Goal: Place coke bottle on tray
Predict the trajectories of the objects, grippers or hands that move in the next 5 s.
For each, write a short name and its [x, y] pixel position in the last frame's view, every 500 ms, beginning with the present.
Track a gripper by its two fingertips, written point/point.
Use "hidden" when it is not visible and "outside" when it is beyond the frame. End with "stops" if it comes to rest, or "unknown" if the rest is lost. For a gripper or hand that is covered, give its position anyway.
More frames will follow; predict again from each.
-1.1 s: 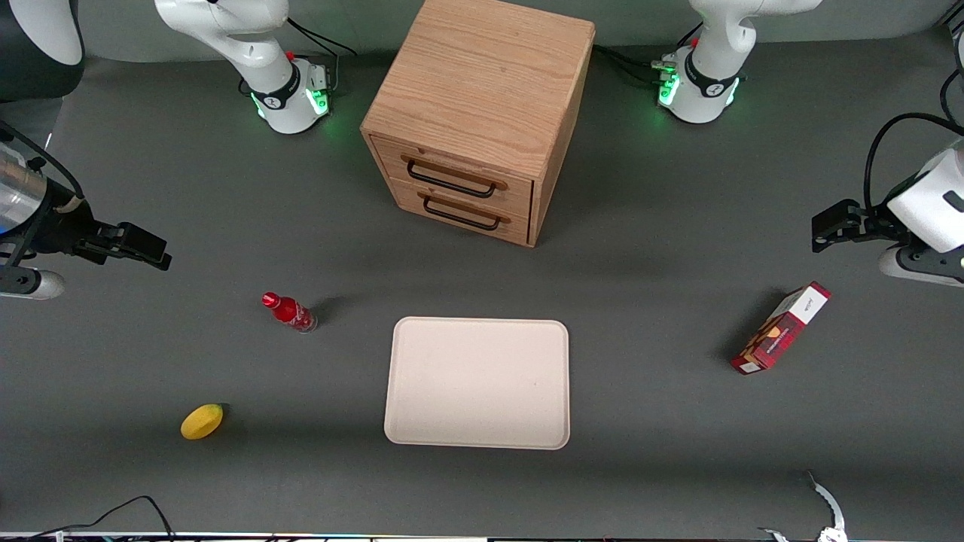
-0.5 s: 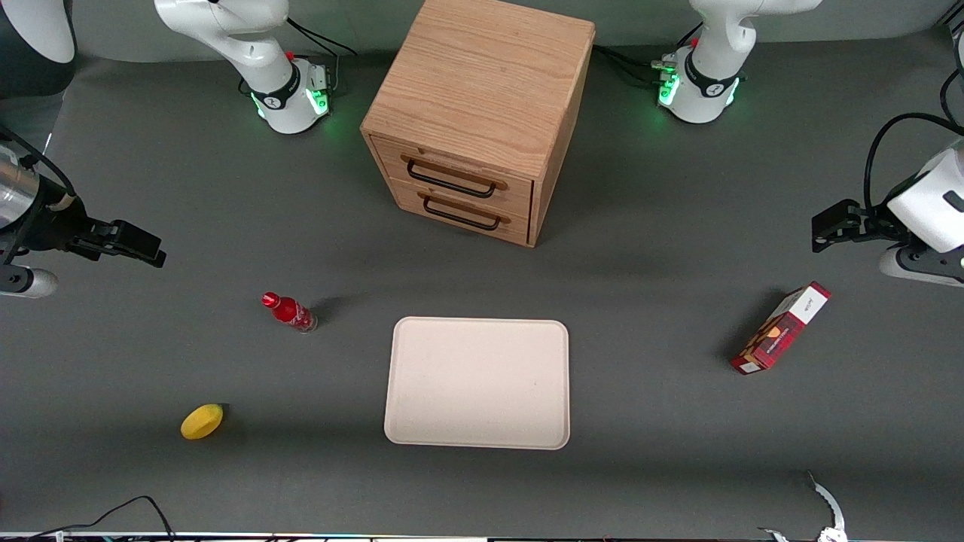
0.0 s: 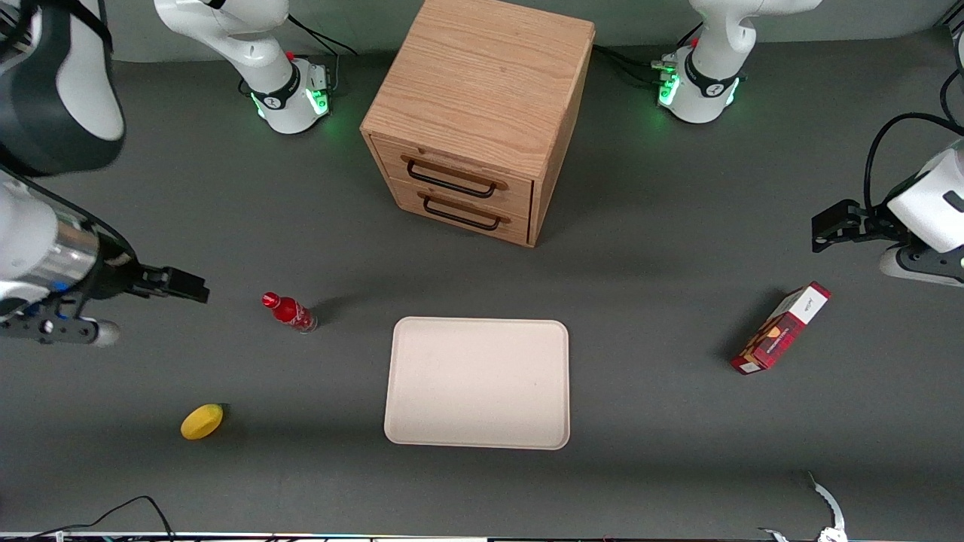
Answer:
red coke bottle: [291, 312] [291, 312] [291, 312] [291, 312] [289, 312] [287, 313] [293, 317] [302, 321] [311, 326] [344, 365] [383, 386]
gripper: [154, 293]/[206, 297] [212, 322]/[259, 324] [239, 316]/[284, 315] [245, 304]/[288, 303] [255, 305]/[282, 305] [263, 306]/[277, 305] [220, 296]/[236, 296] [175, 267]/[195, 267] [264, 305]/[282, 305] [316, 357]/[333, 357] [365, 375]/[382, 375]

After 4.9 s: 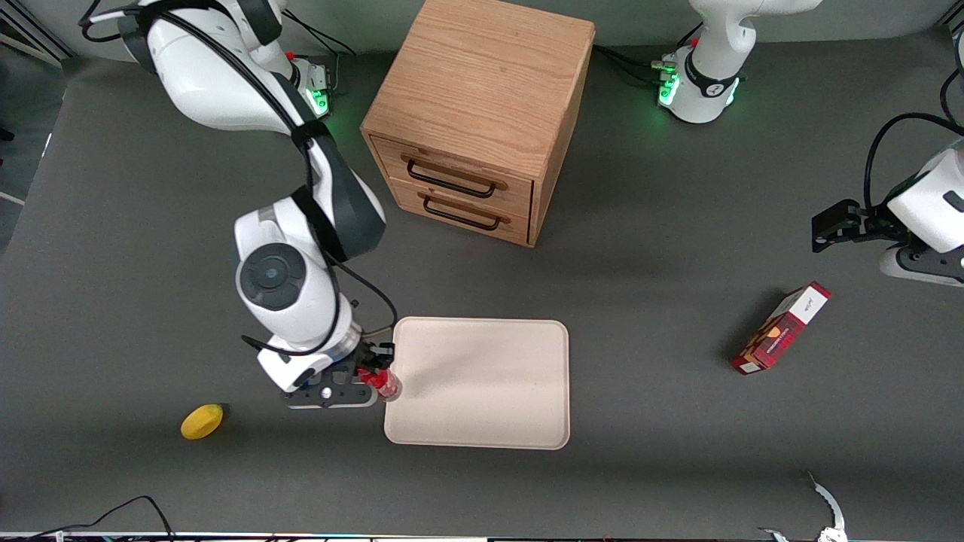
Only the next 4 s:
red coke bottle: [380, 381] [392, 402] [399, 405] [406, 404] stops
gripper: [358, 371]/[375, 370] [371, 391]/[387, 391] [377, 394]/[393, 394] [387, 391]/[403, 392] [385, 391]/[407, 392] [368, 389]/[415, 391] [289, 358]/[341, 361] [201, 309]/[255, 308] [171, 288]/[225, 288]

